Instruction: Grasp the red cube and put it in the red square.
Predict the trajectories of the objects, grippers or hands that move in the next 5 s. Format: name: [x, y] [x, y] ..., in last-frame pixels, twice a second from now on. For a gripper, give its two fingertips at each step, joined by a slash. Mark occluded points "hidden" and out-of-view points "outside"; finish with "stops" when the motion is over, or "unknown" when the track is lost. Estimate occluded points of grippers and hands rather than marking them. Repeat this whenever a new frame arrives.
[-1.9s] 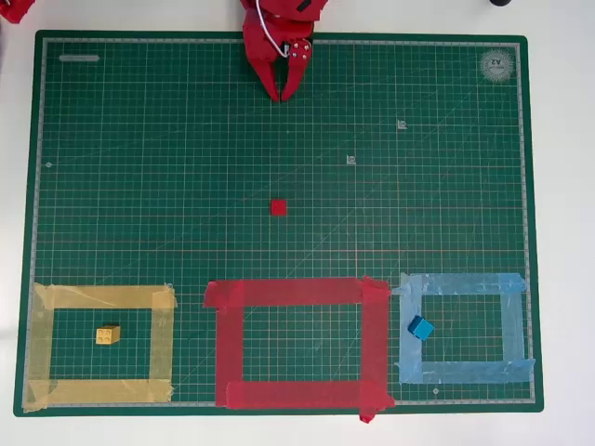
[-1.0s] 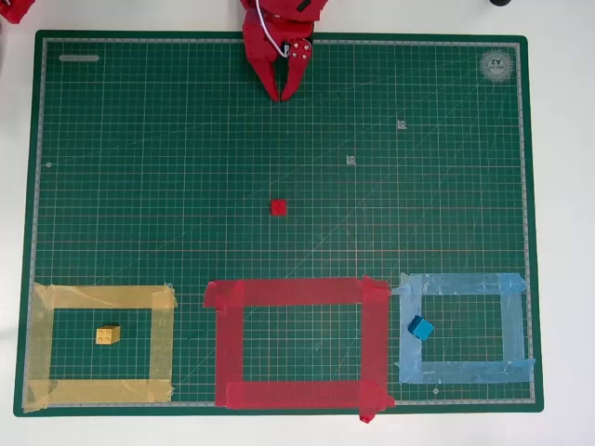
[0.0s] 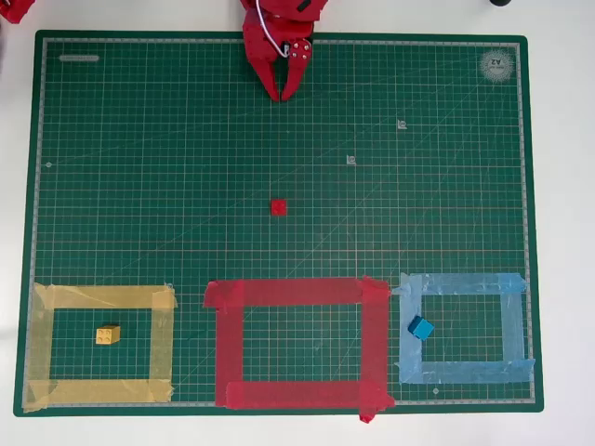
gripper: [278, 101]/[279, 102] [278, 113]/[279, 113] [279, 197]/[280, 197] [282, 189]/[283, 189] [277, 192]/[278, 192] [280, 178]/[288, 178] [283, 187]/[291, 186] [283, 194]/[291, 194] [277, 191]/[287, 191] [270, 199]/[289, 200] [266, 207]/[296, 208]

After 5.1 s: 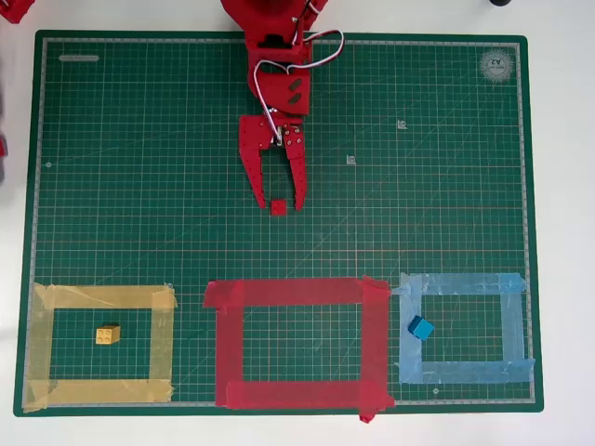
red cube: [278, 207] [274, 207] [271, 211] [293, 259] [342, 320] [341, 334] [337, 334] [341, 334] [347, 332] stops
gripper: [266, 210]/[296, 211] [266, 216]/[284, 216] [266, 218]/[277, 219] [286, 268]/[298, 267] [336, 334]/[349, 332] [335, 345]/[347, 343] [331, 344]/[343, 344] [332, 346]/[343, 345] [342, 344]/[353, 343] [342, 344]/[355, 343] [339, 331]/[356, 330]

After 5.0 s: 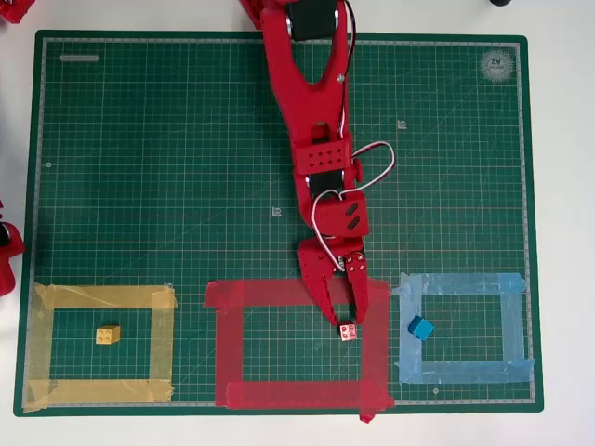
gripper: [339, 331]/[356, 330] [334, 271]/[357, 268] [291, 178]/[311, 178] [274, 150]/[292, 152] [268, 120]/[285, 122] [270, 103]/[287, 105] [271, 102]/[273, 102] stops

